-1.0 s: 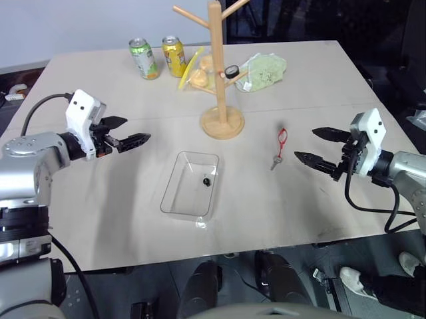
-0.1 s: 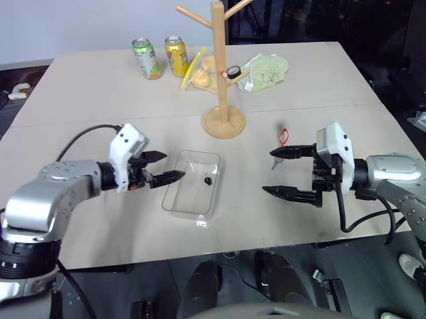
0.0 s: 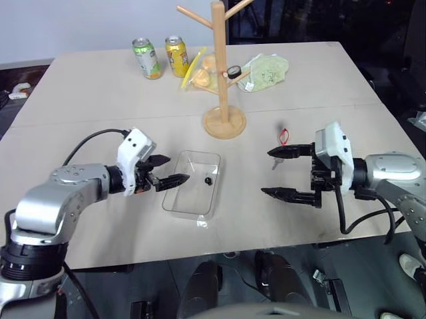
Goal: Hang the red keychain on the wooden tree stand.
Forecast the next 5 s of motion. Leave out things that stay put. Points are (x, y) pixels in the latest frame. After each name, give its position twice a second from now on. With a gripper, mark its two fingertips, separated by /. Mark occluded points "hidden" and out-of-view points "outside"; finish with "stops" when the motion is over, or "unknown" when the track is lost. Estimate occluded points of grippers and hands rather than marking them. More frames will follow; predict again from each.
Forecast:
clear plastic container: (192, 185) (187, 188) (176, 187) (127, 154) (74, 142) (81, 140) stops
small black knob: (208, 181) (197, 177) (180, 180) (123, 152) (73, 150) (76, 146) (76, 146) hidden hidden hidden hidden
left gripper: (171, 158)/(190, 176) (177, 164)/(176, 188) (176, 168)/(160, 195) (118, 139)/(117, 162) (53, 142)/(74, 146) (45, 136)/(63, 128) (56, 97)/(93, 102) (189, 119)/(203, 146) (216, 123)/(226, 154) (218, 122)/(228, 154) (214, 120)/(225, 150)
right gripper: (267, 153)/(260, 189) (267, 151)/(260, 187) (266, 148)/(258, 184) (257, 138)/(250, 175) (250, 131)/(243, 169) (251, 130)/(242, 167) (271, 128)/(257, 156) (289, 133)/(265, 143) (288, 138)/(273, 150) (283, 142)/(274, 146) (280, 143)/(274, 147)

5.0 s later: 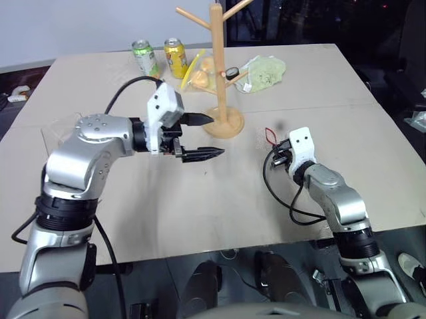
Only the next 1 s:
red keychain with key: (274, 148) (252, 119) (230, 91)
left gripper: (214, 120)/(225, 150) (193, 97)/(211, 124) (172, 75)/(198, 97)
right gripper: (280, 143)/(274, 147) (257, 113)/(252, 117) (234, 82)/(230, 86)

